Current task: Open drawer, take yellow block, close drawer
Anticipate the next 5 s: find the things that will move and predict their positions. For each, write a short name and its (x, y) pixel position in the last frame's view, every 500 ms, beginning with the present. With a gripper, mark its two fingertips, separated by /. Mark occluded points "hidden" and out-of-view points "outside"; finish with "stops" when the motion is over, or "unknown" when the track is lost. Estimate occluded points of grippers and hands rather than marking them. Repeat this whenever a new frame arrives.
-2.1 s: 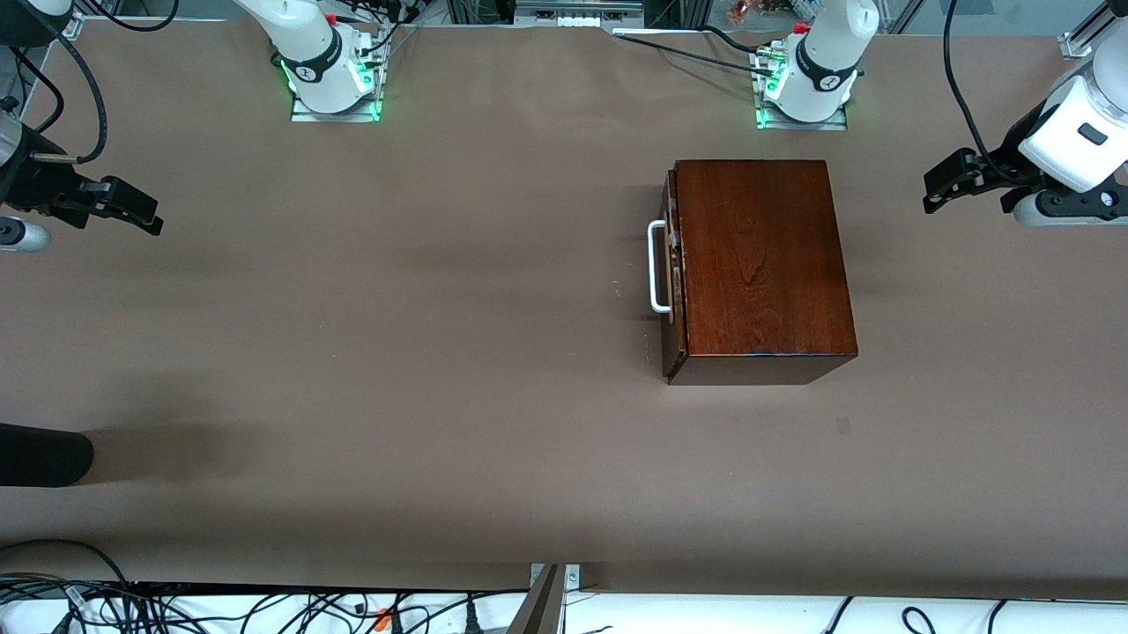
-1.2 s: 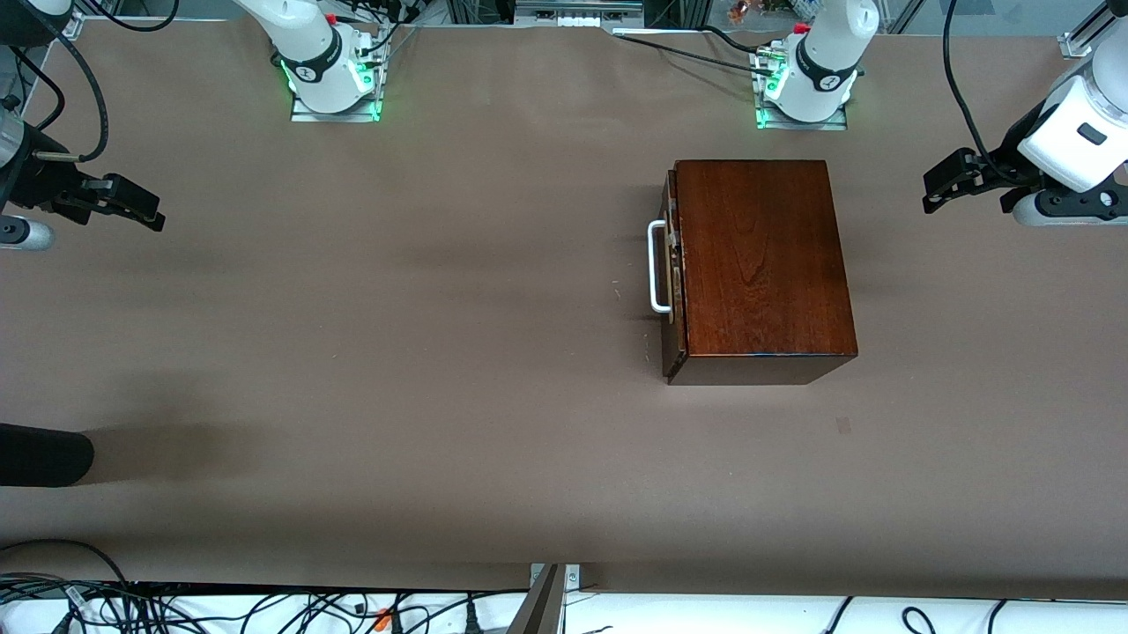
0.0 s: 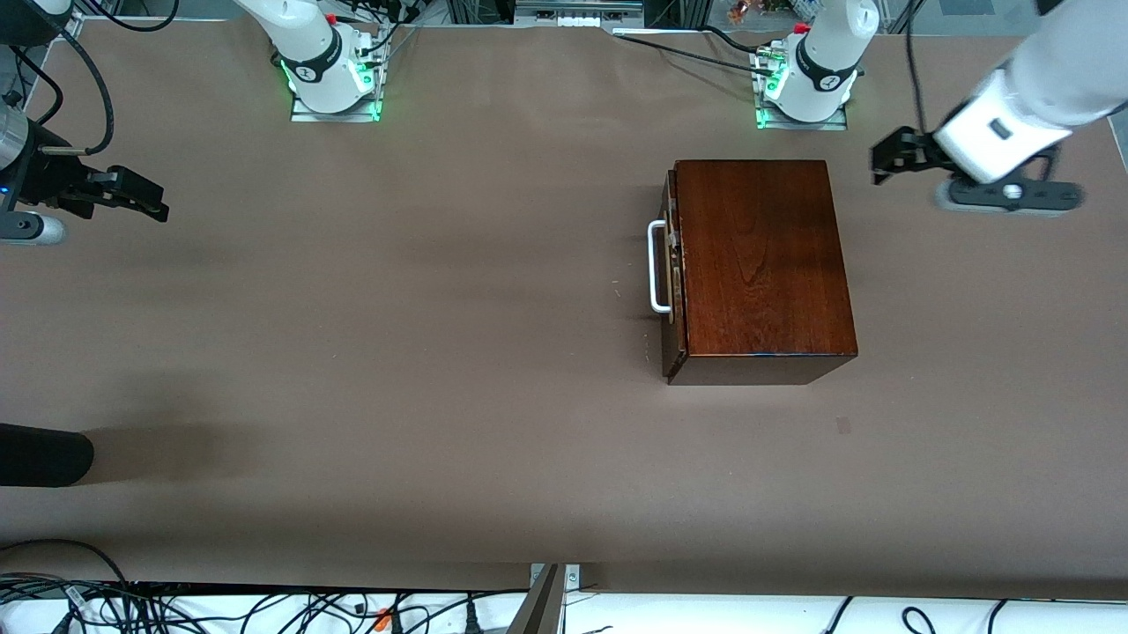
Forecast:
robot's left gripper: (877, 177)/(948, 181) (759, 187)/(822, 198) (644, 209)/(704, 213) (590, 230)/(645, 230) (598, 255)/(650, 254) (604, 262)/(655, 260) (613, 262)/(662, 259) (610, 261)/(659, 258) (605, 265)/(654, 262) (605, 265)/(653, 262) (586, 269)/(634, 265)

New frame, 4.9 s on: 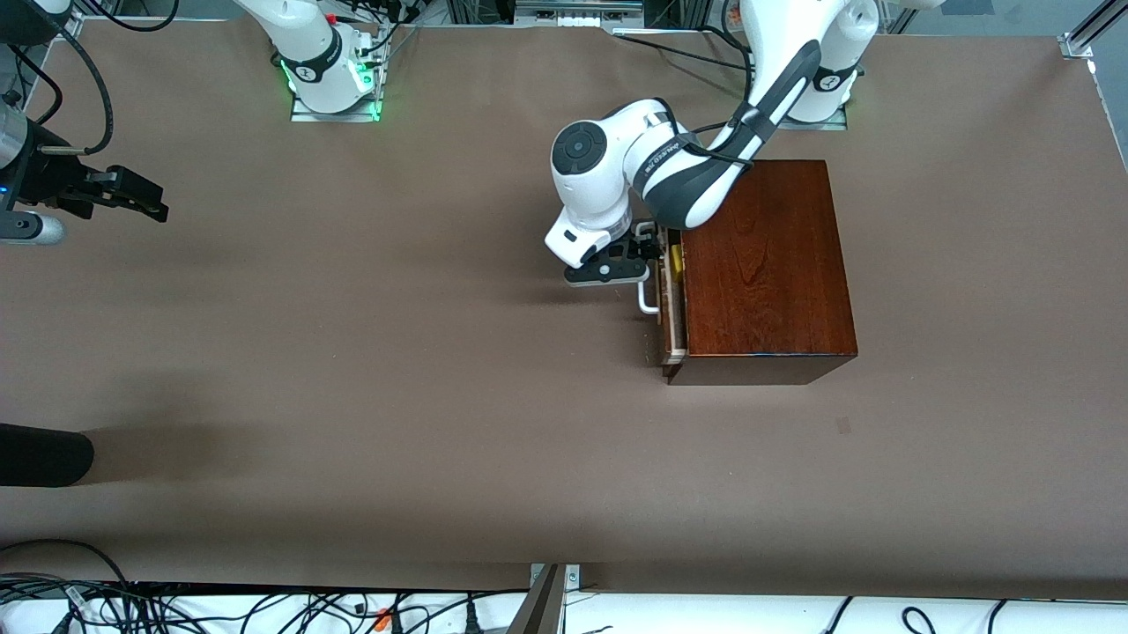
wooden drawer with white handle: (731, 268) (708, 268) (699, 268) stops
yellow block: (686, 261) (664, 261) (655, 261) stops
robot's left gripper: (594, 268)/(642, 264) (570, 268)/(618, 263) (559, 266)/(608, 262) (556, 266)/(605, 261) (574, 249)/(626, 245) (696, 227)/(763, 228) (854, 228)/(927, 234) (943, 209)/(1017, 212) (952, 212)/(1026, 213) stops
robot's right gripper: (93, 213)/(162, 216) (93, 213)/(162, 216) (93, 213)/(162, 216) (93, 213)/(162, 216) (90, 212)/(159, 215) (91, 212)/(160, 216) (166, 198)/(224, 221) (345, 147)/(382, 193) (520, 152)/(529, 207) (622, 203)/(618, 254) (649, 228)/(646, 275)

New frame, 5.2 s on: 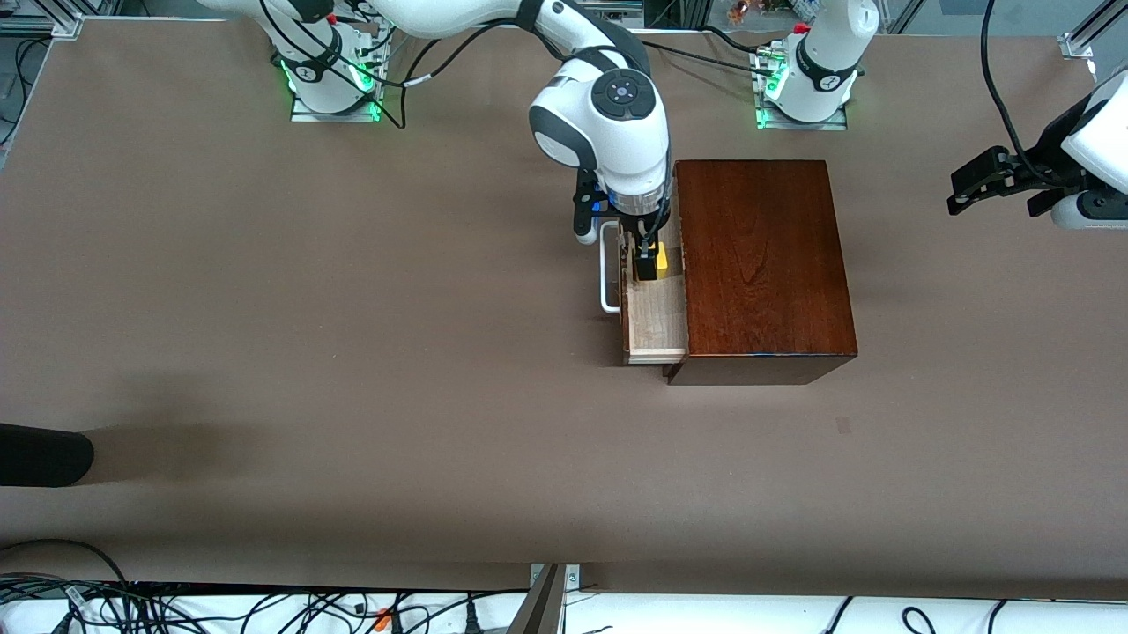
yellow block: (650, 261) (650, 261) (649, 260) (652, 239) (548, 255) (350, 303) (273, 345) (298, 338) (307, 336) stops
robot's right gripper: (651, 230)/(650, 276) (648, 240)/(649, 283) (647, 253)/(648, 279) (652, 229)/(651, 258) (547, 236)/(563, 265) (325, 299)/(352, 320) (260, 344)/(287, 352) (286, 336)/(311, 341) (295, 337)/(321, 338) (296, 336)/(321, 337) (274, 340)/(320, 339)

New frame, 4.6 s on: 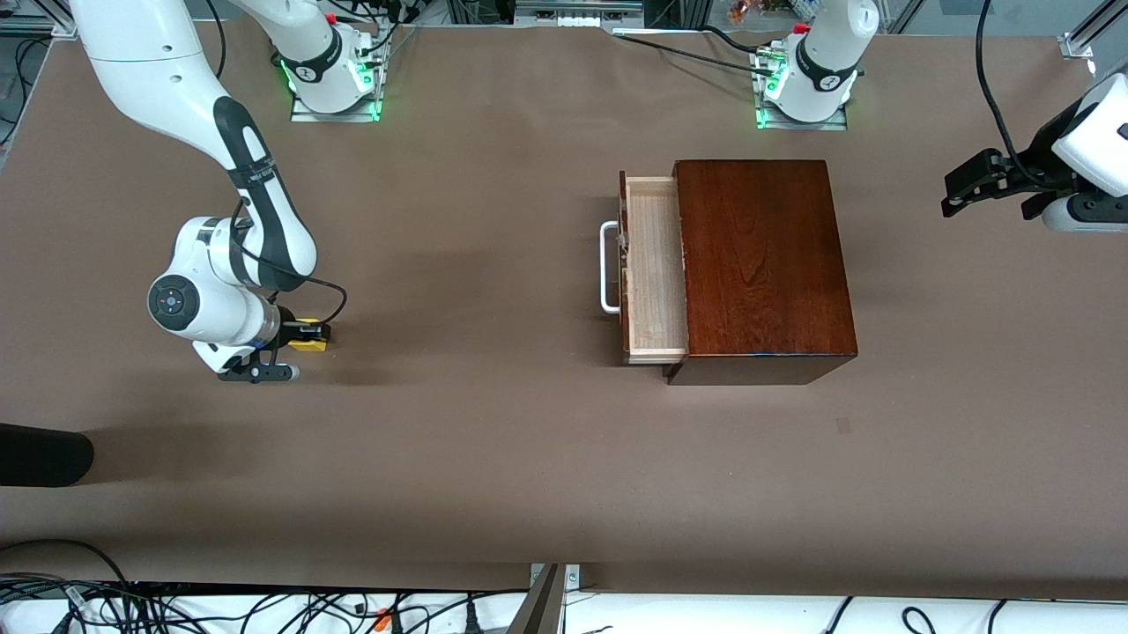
robot's left gripper: (948, 209)/(1022, 210) (949, 209)/(1023, 210) (949, 209)/(1024, 210) (949, 209)/(1024, 210) (949, 209)/(1024, 210) (949, 209)/(1024, 210) (949, 209)/(1024, 211) (834, 216)/(898, 241) (674, 194)/(711, 241) (589, 223)/(596, 276) (591, 248)/(586, 296)
robot's right gripper: (295, 337)/(322, 337) (269, 337)/(316, 336) (189, 293)/(246, 295) (159, 245)/(221, 249) (181, 247)/(239, 251) (176, 237)/(233, 241) (169, 238)/(225, 242) (140, 233)/(201, 237) (113, 213)/(178, 218) (94, 200)/(161, 205) (87, 204)/(155, 210)

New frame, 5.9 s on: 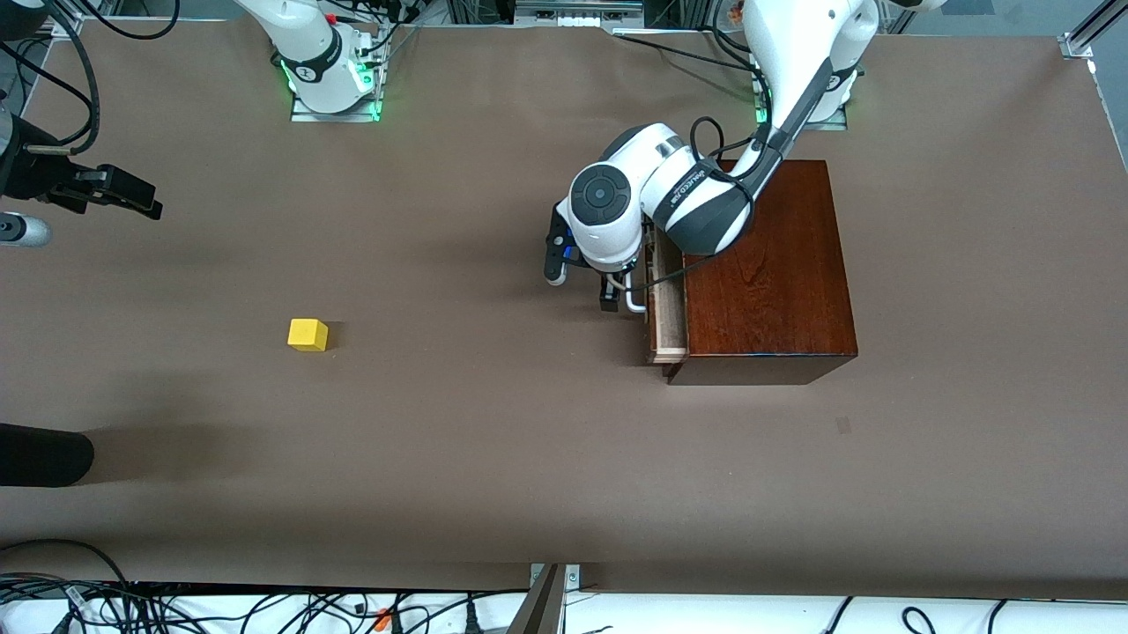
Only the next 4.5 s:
wooden drawer with white handle: (719, 268) (737, 268) stops
robot's left gripper: (621, 251)/(615, 299) (643, 251)/(641, 300) (648, 251)/(646, 300) (649, 251)/(648, 301) (648, 252)/(650, 302) (638, 230)/(669, 276) (767, 229)/(825, 264) (899, 233)/(974, 255) (968, 213)/(1046, 218) (955, 206)/(1029, 209)

